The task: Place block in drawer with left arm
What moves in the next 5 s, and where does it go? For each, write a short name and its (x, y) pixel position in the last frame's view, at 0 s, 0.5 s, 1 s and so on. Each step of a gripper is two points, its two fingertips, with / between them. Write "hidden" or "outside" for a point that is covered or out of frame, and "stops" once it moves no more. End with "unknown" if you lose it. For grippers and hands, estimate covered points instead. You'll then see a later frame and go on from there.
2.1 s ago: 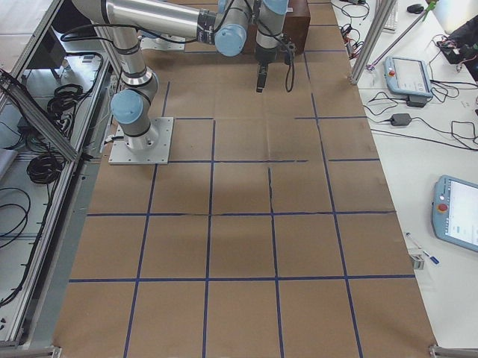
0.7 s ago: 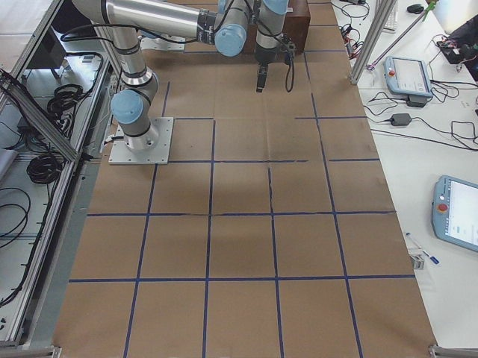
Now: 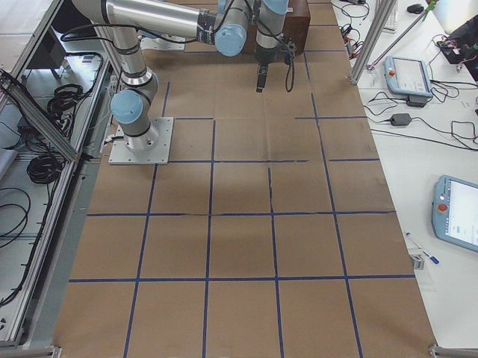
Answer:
robot's left gripper: outside/(253, 2) outside/(254, 2) outside outside outside outside stops

